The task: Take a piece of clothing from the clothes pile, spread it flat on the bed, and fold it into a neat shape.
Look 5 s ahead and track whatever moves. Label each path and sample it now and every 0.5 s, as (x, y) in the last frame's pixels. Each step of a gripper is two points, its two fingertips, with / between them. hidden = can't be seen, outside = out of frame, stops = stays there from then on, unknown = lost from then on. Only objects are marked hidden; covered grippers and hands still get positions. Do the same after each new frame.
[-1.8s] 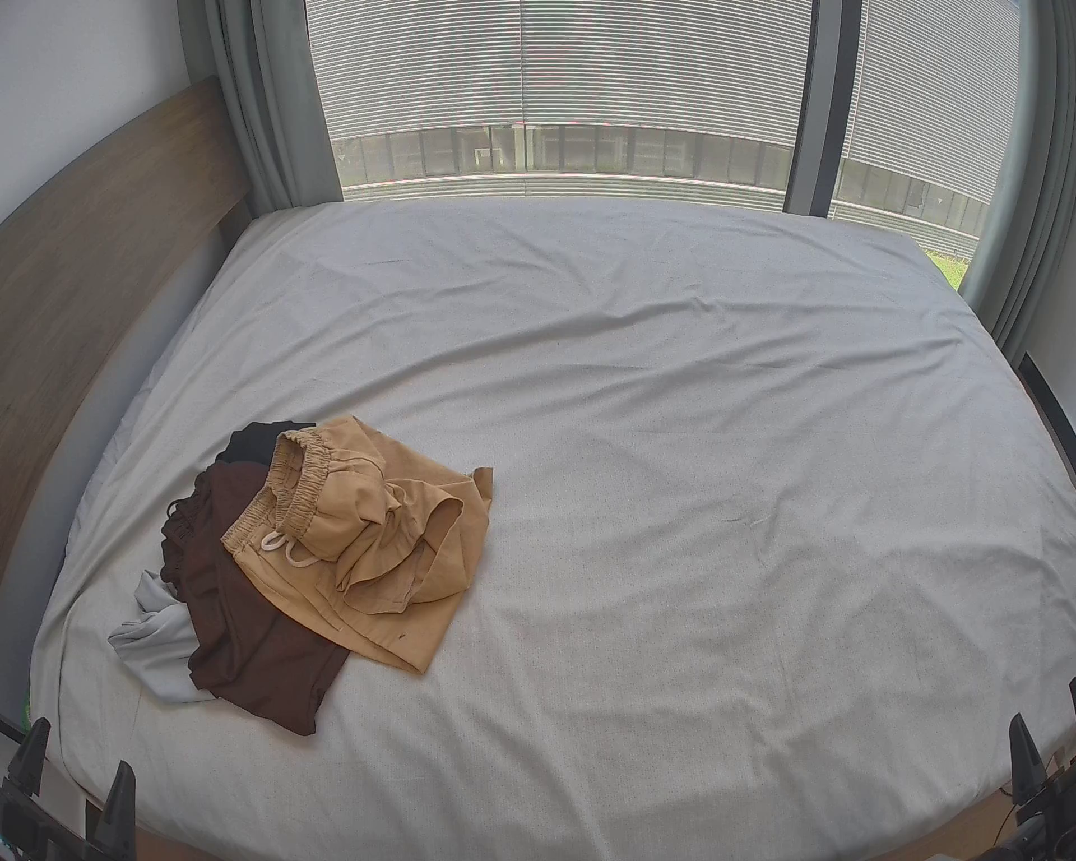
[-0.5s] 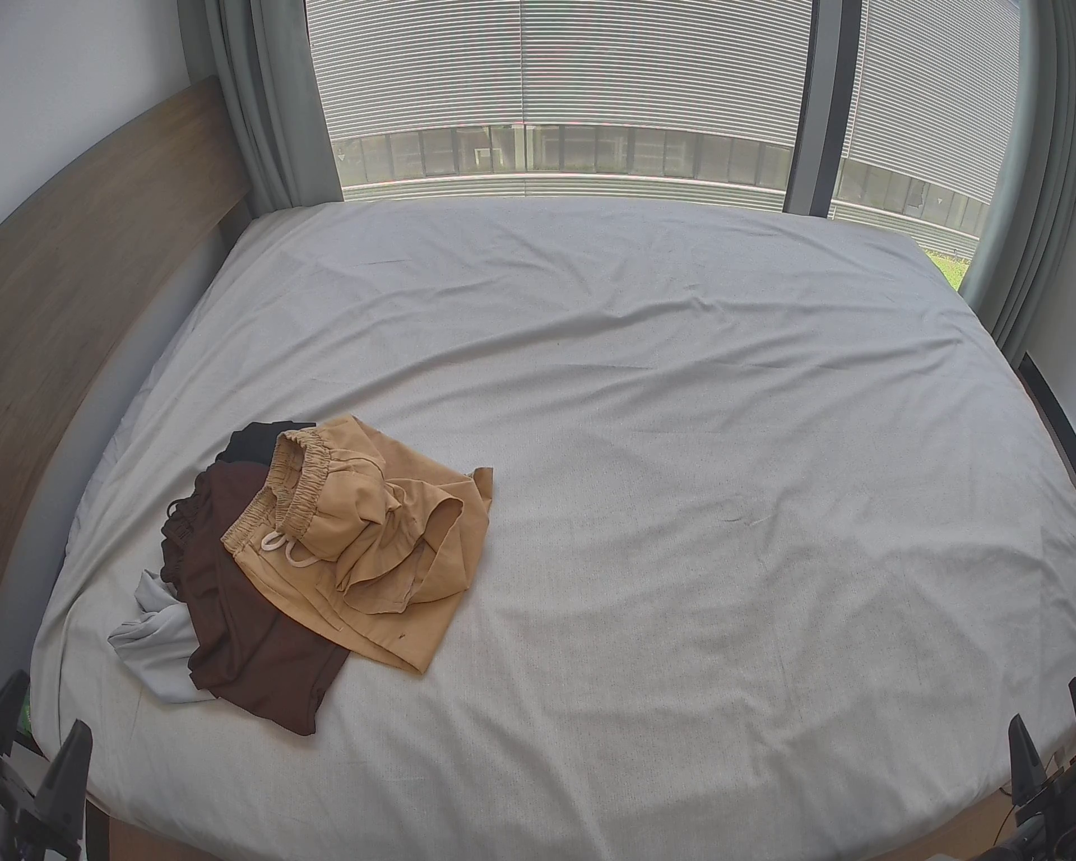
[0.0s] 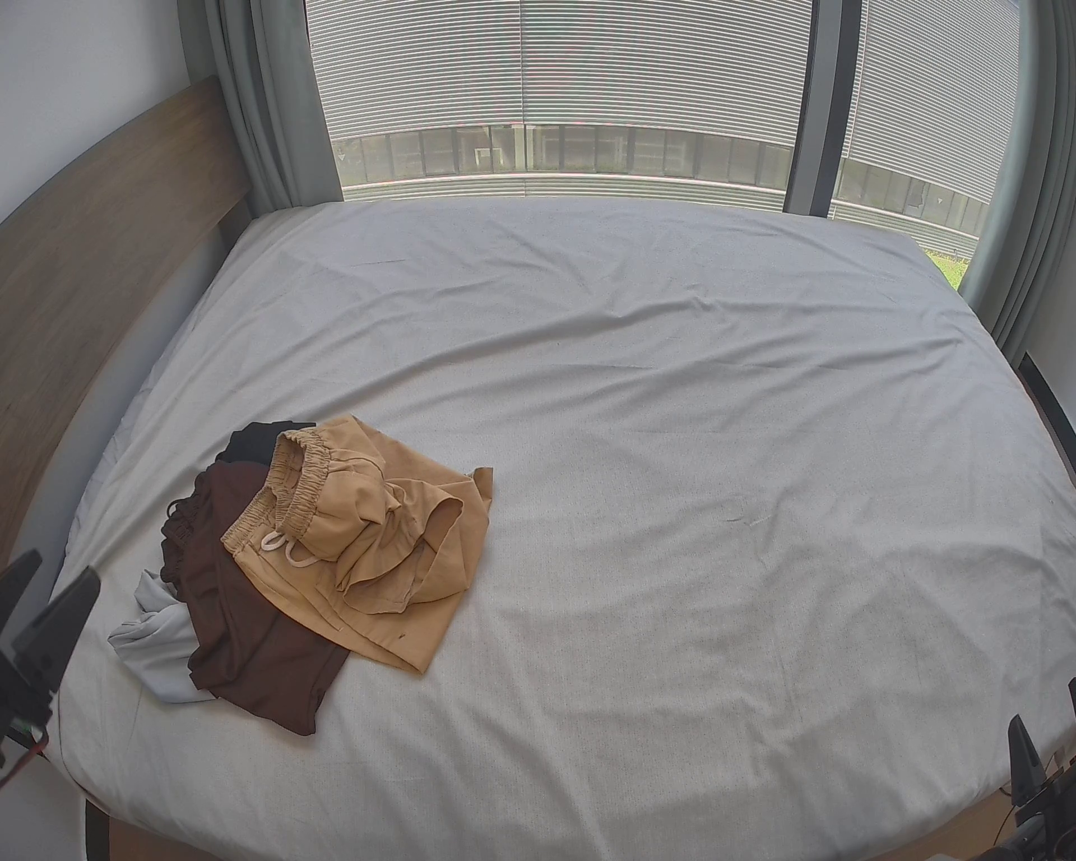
robot's left gripper: (36, 556)/(88, 578) (123, 480)/(189, 485) (183, 477)/(253, 471) (221, 473)/(288, 465) (249, 472)/(311, 455) (270, 478)/(330, 457) (287, 469)/(345, 448) (303, 471)/(359, 451) (317, 472)/(372, 451) (339, 469)/(351, 464) (342, 463)/(345, 461)

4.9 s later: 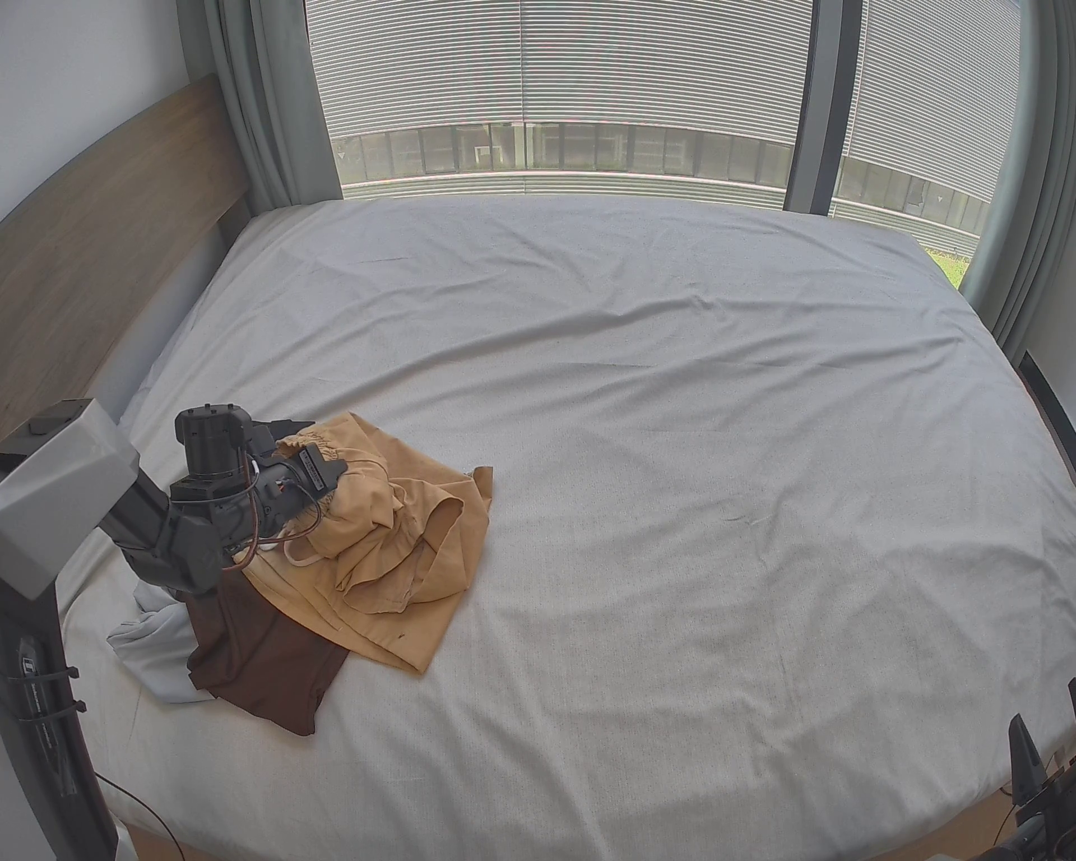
tan drawstring shorts: (368, 536) (368, 535) (369, 533) (373, 529) (393, 527) (425, 531) (460, 531) (510, 529) (563, 531) (616, 534) (670, 537)
robot's left gripper: (342, 466)/(344, 464) (325, 447)/(327, 443) (321, 424)/(321, 419) (329, 400)/(329, 395) (385, 387)/(384, 381) (435, 384)/(434, 377) (492, 370)/(491, 363) (541, 326)/(538, 318) (600, 305)/(596, 297) (661, 295)/(657, 286) (720, 277)/(715, 268)

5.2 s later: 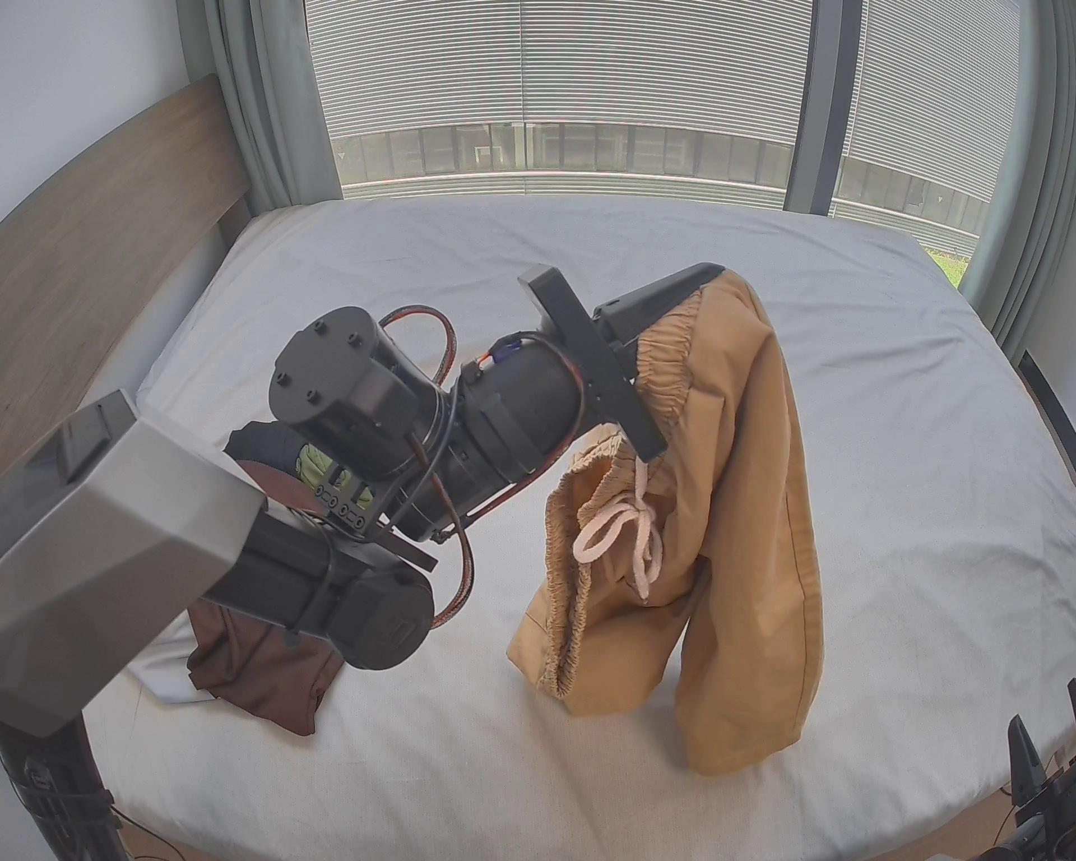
tan drawstring shorts: (691, 538) (646, 552) (606, 563) (582, 570) (570, 580) (560, 587) stops
robot's left gripper: (720, 276)/(715, 267) (623, 320)/(621, 313) (528, 383)/(528, 378) (420, 403)/(420, 398) (395, 480)/(397, 478) (387, 504)/(389, 502) (388, 503)/(390, 501) (387, 497)/(389, 495) (378, 482)/(380, 481) (372, 487)/(375, 485) (378, 500)/(380, 498)
robot's right gripper: (1020, 712)/(1073, 678) (1020, 712)/(1074, 678) (1020, 712)/(1074, 678) (1020, 712)/(1074, 678) (1020, 712)/(1074, 678) (1023, 709)/(1075, 678) (1050, 686)/outside outside (918, 435)/(954, 431) (797, 506)/(844, 509) (760, 565)/(808, 568)

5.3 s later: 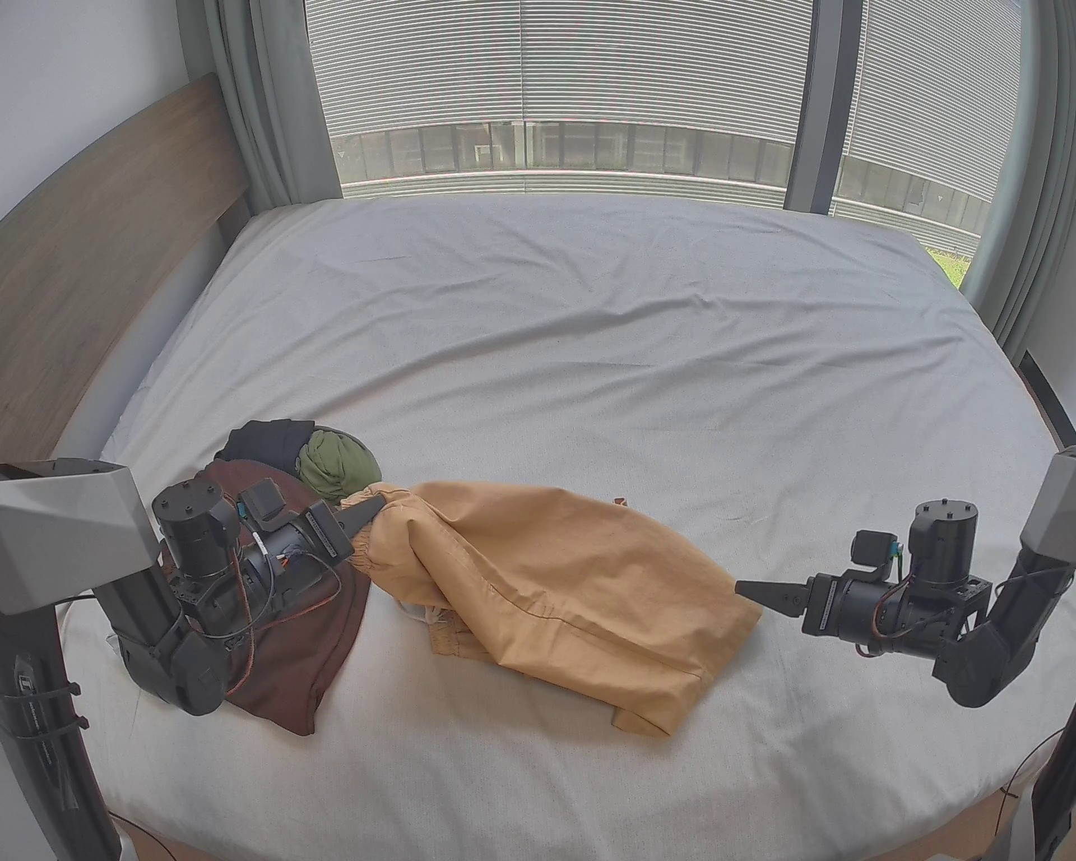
robot's right gripper: (741, 580)/(786, 585) (710, 640)/(755, 649) (692, 653)/(734, 665) (670, 657)/(716, 669) (658, 658)/(701, 674) (669, 645)/(706, 661) (676, 666)/(708, 675) (669, 665)/(705, 669) (649, 669)/(686, 672) (653, 659)/(681, 661) (681, 637)/(683, 638)

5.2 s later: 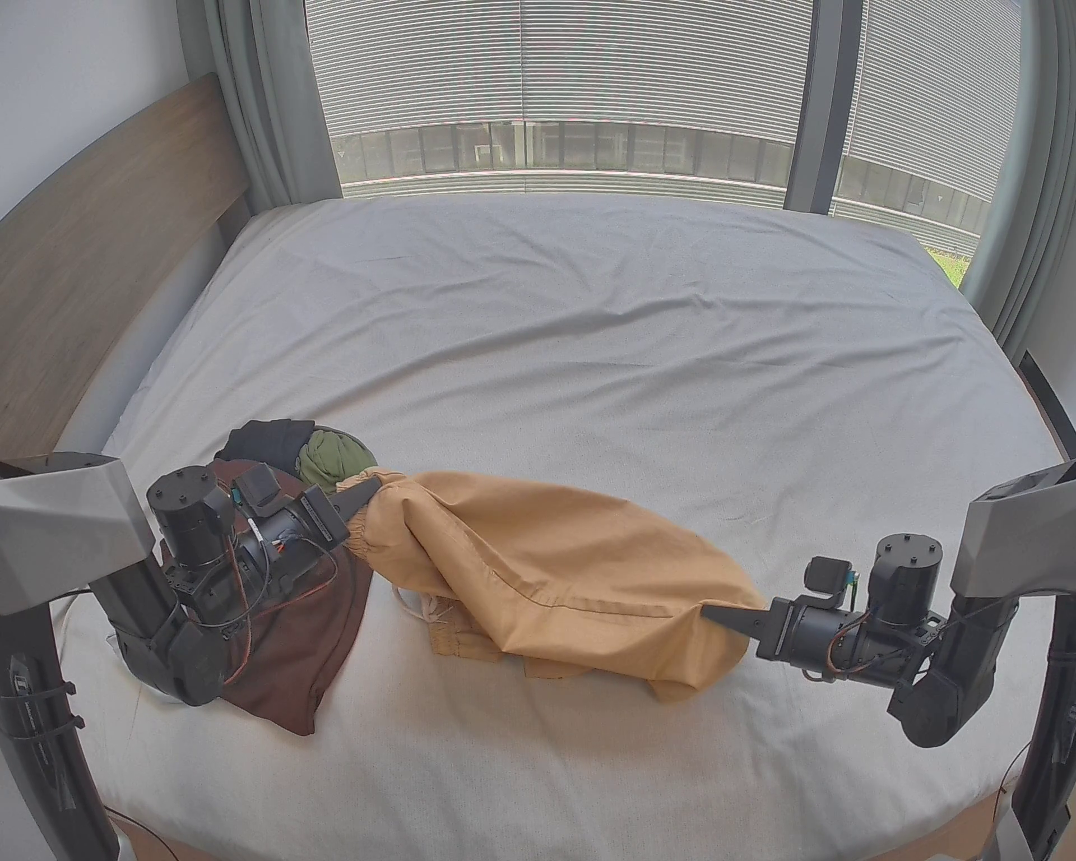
tan drawstring shorts: (553, 577) (562, 560) (572, 543) (573, 536) (575, 528) (575, 526) (566, 514) (564, 509) (564, 505) (566, 505) (569, 516)
robot's left gripper: (373, 483)/(376, 482) (360, 469)/(363, 467) (354, 468)/(357, 466) (344, 458)/(347, 457) (333, 452)/(336, 451) (332, 450)/(334, 448) (333, 440)/(335, 438) (336, 414)/(339, 412) (356, 417)/(358, 416) (363, 407)/(365, 406) (370, 412)/(372, 411)
robot's right gripper: (703, 608)/(705, 608) (755, 538)/(757, 538) (791, 481)/(792, 482) (808, 456)/(809, 457) (826, 438)/(826, 439) (829, 435)/(830, 436) (807, 417)/(808, 418) (781, 392)/(783, 393) (777, 391)/(779, 392) (766, 386)/(768, 387) (765, 391)/(766, 392)

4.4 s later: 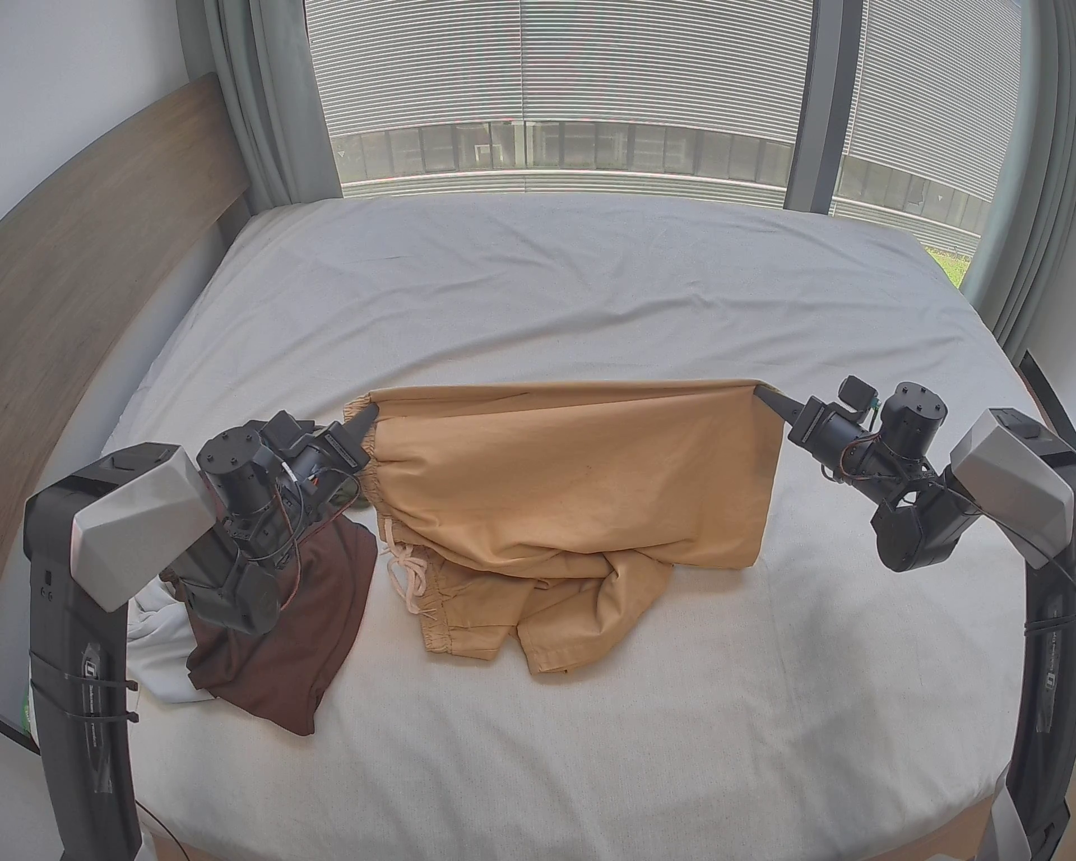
tan drawstring shorts: (565, 503) (569, 514) (571, 525) stops
robot's left gripper: (361, 408)/(364, 406) (369, 412)/(372, 411) (348, 413)/(388, 385) (350, 454)/(392, 424) (344, 498)/(391, 475) (345, 506)/(392, 482) (350, 516)/(398, 493) (350, 519)/(398, 496) stops
robot's right gripper: (768, 385)/(770, 386) (766, 391)/(767, 392) (751, 375)/(778, 390) (736, 436)/(768, 454) (657, 534)/(698, 548) (633, 571)/(675, 588) (612, 579)/(653, 599) (596, 581)/(636, 602) (589, 590)/(629, 608) (593, 576)/(632, 595) (600, 558)/(638, 580)

